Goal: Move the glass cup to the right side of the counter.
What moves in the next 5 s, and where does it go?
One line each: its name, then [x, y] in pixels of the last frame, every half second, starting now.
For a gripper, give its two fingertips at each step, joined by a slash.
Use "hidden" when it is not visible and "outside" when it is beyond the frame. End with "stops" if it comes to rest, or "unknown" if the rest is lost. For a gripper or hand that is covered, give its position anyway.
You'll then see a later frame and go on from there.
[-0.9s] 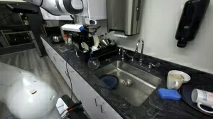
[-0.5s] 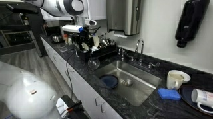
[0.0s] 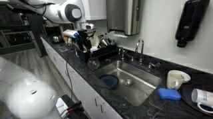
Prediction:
clear glass cup: [94, 63] [94, 63] [94, 63] [94, 63] [94, 63] [95, 63] [99, 59] [113, 62] [124, 69] [129, 72] [134, 75]
gripper: [89, 53]/[83, 50] [89, 57]/[84, 54] [92, 59]/[88, 56] [94, 62]/[92, 59] [96, 64]/[95, 61] [96, 64]/[96, 64] [99, 62]/[99, 62] [112, 65]/[112, 65] [122, 75]/[123, 75] [126, 77]/[126, 77] [130, 79]/[130, 79]

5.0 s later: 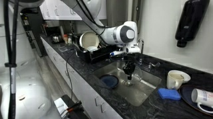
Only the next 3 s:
clear glass cup: [134, 75] [149, 89] [160, 105] [166, 103] [179, 104] [177, 106] [177, 106]
gripper: [130, 79]/[130, 79] [142, 92]/[142, 92] [150, 105]/[150, 105] [155, 99]/[156, 100] [168, 100]/[170, 101] [166, 98]/[177, 103] [160, 75]/[176, 82]

